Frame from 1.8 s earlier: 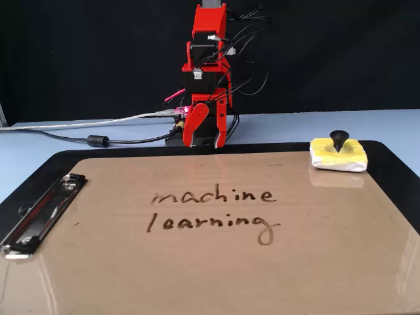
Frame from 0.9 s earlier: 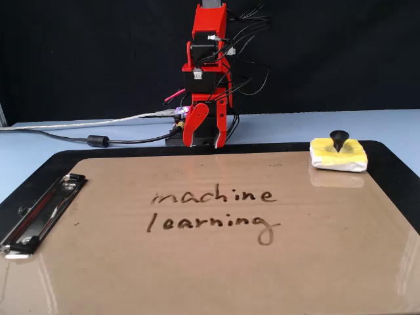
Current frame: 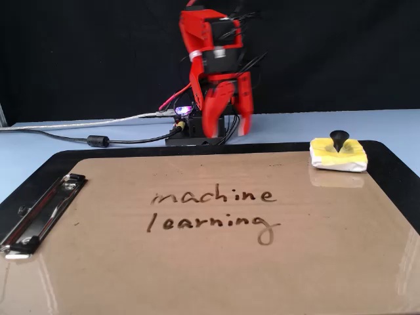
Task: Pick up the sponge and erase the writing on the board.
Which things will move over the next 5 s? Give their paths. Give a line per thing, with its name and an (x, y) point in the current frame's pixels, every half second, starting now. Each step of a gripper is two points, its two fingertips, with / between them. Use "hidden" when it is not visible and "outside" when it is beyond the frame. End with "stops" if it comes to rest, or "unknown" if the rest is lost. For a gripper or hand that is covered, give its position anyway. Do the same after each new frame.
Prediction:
yellow and white sponge with black knob: (339, 154) (339, 154) (339, 154) (339, 154) (339, 154) (338, 154) (340, 154) (341, 154) (341, 154) (340, 154) (307, 155)
red robot gripper: (212, 136)/(242, 135) (279, 125)/(302, 117) (333, 120)/(350, 107) (341, 137)/(353, 126) (345, 149)/(358, 138) (340, 156)/(353, 145) (346, 156)/(359, 145) (350, 157)/(362, 145) (350, 156)/(360, 145) (350, 156)/(358, 146) (316, 157)/(325, 149)

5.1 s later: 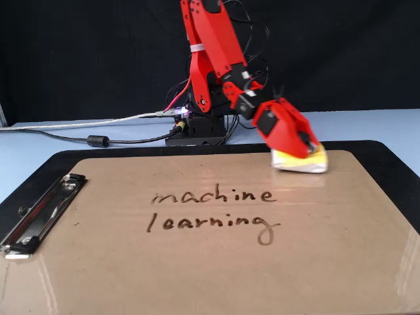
yellow and white sponge with black knob: (299, 156) (236, 169) (216, 184) (195, 200) (193, 177) (181, 190) (182, 184) (169, 187) (158, 183) (168, 174) (159, 194)
red robot gripper: (307, 157)/(316, 150) (235, 167)/(249, 166) (209, 185)/(223, 184) (182, 203)/(197, 203) (182, 181)/(194, 182) (168, 197)/(181, 198) (168, 190)/(181, 191) (154, 192)/(166, 193) (144, 185)/(157, 188) (155, 177)/(167, 180) (143, 197)/(156, 200)

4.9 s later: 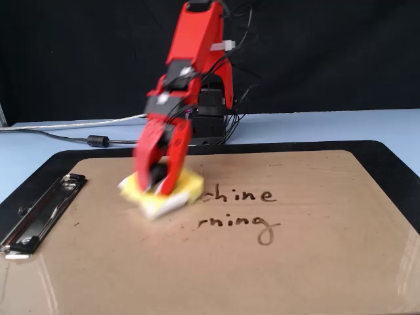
yellow and white sponge with black knob: (161, 190) (149, 213) (162, 191) (157, 179) (168, 181) (179, 183) (188, 187) (191, 190) (192, 191) (212, 177) (221, 185)
red robot gripper: (146, 192)/(159, 194) (133, 220)/(147, 222) (147, 196)/(160, 198) (143, 182)/(156, 186) (156, 185)/(168, 188) (168, 188)/(181, 190) (178, 193)/(191, 193) (180, 195)/(194, 196) (181, 194)/(196, 194) (203, 180)/(216, 180) (214, 190)/(227, 189)

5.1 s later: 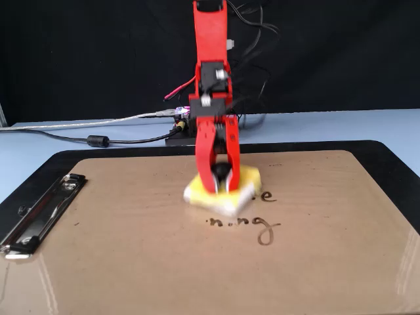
yellow and white sponge with black knob: (222, 188) (228, 182) (242, 188) (255, 188) (265, 178) (250, 172) (218, 166) (208, 170) (214, 180) (220, 191) (231, 203)
red robot gripper: (215, 193)/(229, 192) (223, 188)/(236, 186) (239, 195)/(252, 193) (254, 200)/(269, 197) (267, 191)/(283, 187) (250, 181)/(265, 178) (212, 171)/(226, 171) (200, 174)/(214, 175) (207, 184)/(220, 185) (214, 196)/(229, 196) (228, 209)/(244, 208)

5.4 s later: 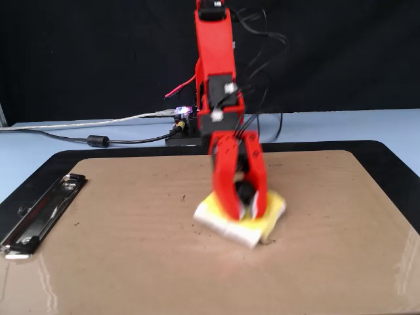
yellow and white sponge with black knob: (240, 213) (242, 223) (247, 231) (265, 232) (265, 232) (188, 183) (165, 182) (198, 174) (259, 161) (305, 140) (328, 137)
red robot gripper: (240, 219)/(256, 218) (240, 230)/(257, 229) (245, 238)/(262, 238) (267, 240)/(283, 238) (267, 239)/(284, 237) (179, 190)/(194, 192) (153, 188)/(167, 192) (189, 180)/(203, 182) (258, 170)/(271, 167) (306, 151)/(319, 146) (332, 150)/(345, 143)

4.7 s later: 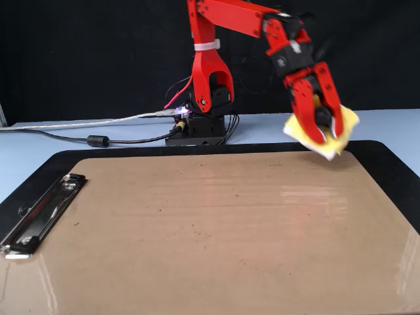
yellow and white sponge with black knob: (321, 130) (333, 142) (345, 155) (332, 156) (322, 154) stops
red robot gripper: (324, 142)/(336, 137) (338, 154)/(350, 148) (353, 166)/(364, 158) (342, 166)/(353, 158) (332, 164)/(344, 156) (327, 169)/(347, 157) (311, 159)/(339, 144) (289, 137)/(323, 122) (257, 132)/(291, 120) (218, 138)/(249, 133) (186, 144)/(216, 143)

